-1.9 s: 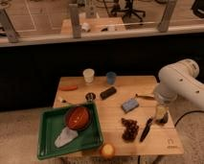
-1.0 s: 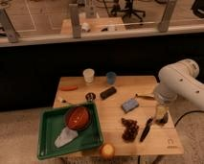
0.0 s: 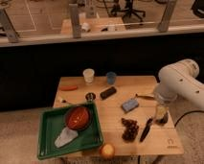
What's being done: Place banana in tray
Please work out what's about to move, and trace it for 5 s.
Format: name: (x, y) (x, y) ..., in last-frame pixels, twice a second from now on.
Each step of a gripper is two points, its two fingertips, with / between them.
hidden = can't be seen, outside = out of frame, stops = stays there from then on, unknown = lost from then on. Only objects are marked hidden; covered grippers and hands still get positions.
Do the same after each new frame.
robot's right gripper: (157, 118)/(152, 95) (157, 118)/(152, 95) (153, 109)/(148, 88) (150, 102)/(145, 82) (150, 101)/(146, 82) (149, 103)/(145, 85) (148, 103)/(144, 86) (148, 103)/(144, 86) (147, 107)/(143, 90) stops

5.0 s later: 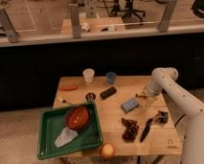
peeled yellow banana: (148, 95) (147, 95) (148, 95) (148, 95) (147, 91) (141, 90) (140, 90) (133, 94) (117, 104) (105, 115) (101, 119)
robot's right gripper: (147, 107)/(143, 90) (145, 106)/(141, 90) (143, 101)/(141, 94) (142, 98)/(142, 97) (143, 93)/(143, 92) (136, 94)/(136, 93) (135, 94)/(135, 93) (131, 96)/(131, 94) (114, 105)/(114, 104) (102, 119)/(101, 118) (98, 125)/(97, 124)

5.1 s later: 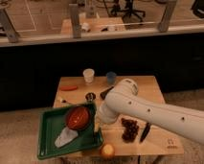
peeled yellow banana: (100, 120) (93, 123) (87, 125) (87, 126) (86, 126) (78, 131) (73, 134) (78, 135) (88, 135) (94, 135) (93, 135)
robot's right gripper: (98, 125)/(97, 124) (92, 128)/(90, 127) (85, 131)/(84, 131) (86, 131)/(84, 131) (85, 132)/(83, 132) (79, 139)/(77, 139) (78, 141)/(77, 142) (83, 141)/(82, 142) (94, 141)/(93, 142) (99, 142)/(97, 142) (101, 142)/(93, 144)

